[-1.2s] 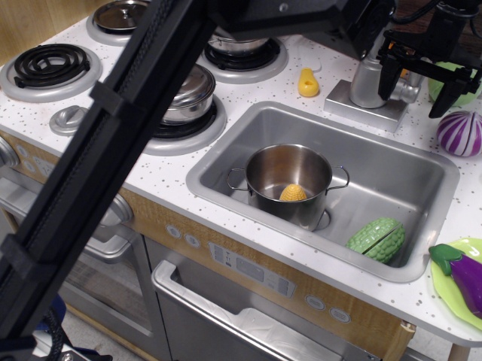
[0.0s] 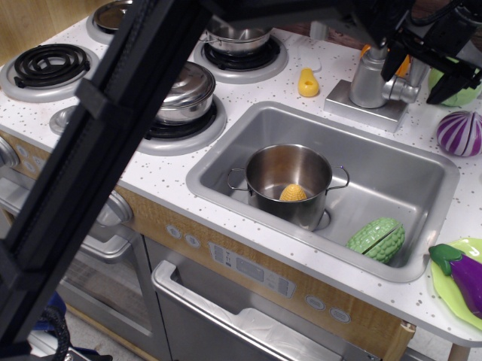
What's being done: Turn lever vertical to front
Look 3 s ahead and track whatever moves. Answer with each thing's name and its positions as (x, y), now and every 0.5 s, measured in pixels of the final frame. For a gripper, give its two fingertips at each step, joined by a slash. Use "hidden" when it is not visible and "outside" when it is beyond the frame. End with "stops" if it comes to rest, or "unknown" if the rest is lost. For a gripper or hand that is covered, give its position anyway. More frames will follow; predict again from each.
silver faucet lever: (416, 72) (416, 72) (416, 72) (416, 73) (414, 75) (412, 81) (410, 86)
black robot gripper: (386, 80)/(430, 104) (397, 56)/(440, 78) (403, 51)/(441, 70) (401, 68)/(431, 82) (397, 78)/(425, 89) (394, 91)/(421, 101) (392, 99)/(417, 108)

